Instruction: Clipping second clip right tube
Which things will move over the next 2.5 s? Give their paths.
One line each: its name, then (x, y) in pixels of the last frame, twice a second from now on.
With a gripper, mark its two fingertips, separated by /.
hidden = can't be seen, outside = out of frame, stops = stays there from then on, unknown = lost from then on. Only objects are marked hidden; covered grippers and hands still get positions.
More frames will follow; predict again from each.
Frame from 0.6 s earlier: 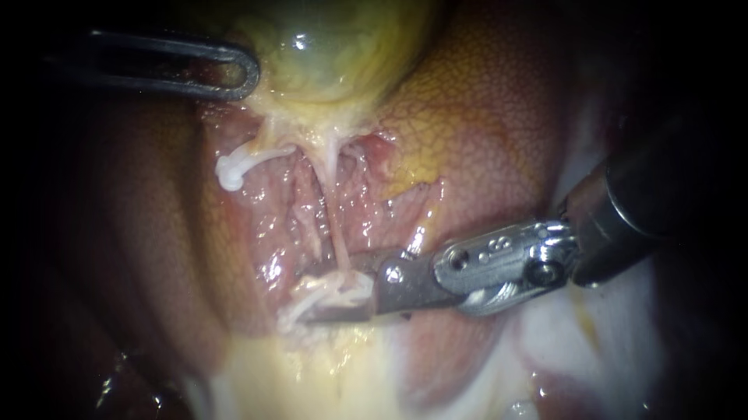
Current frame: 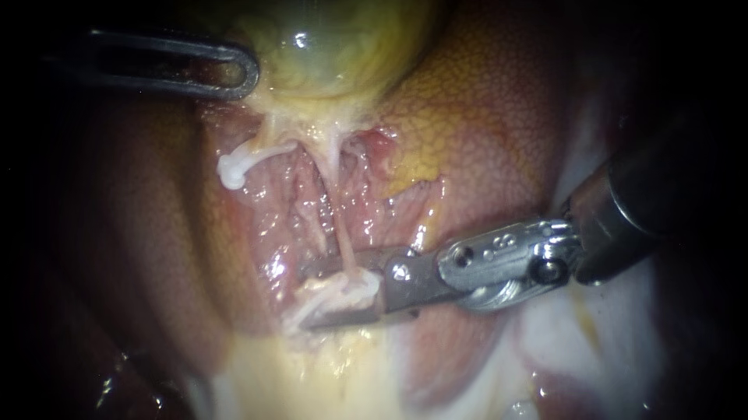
white surgical clip: (342, 288) (349, 287) (370, 270) (366, 279) (352, 277) (342, 267)
right gripper: (302, 270)/(304, 324) (306, 265)/(309, 328) (327, 248)/(338, 314) (320, 261)/(337, 329) (305, 260)/(320, 325) (289, 263)/(294, 294)

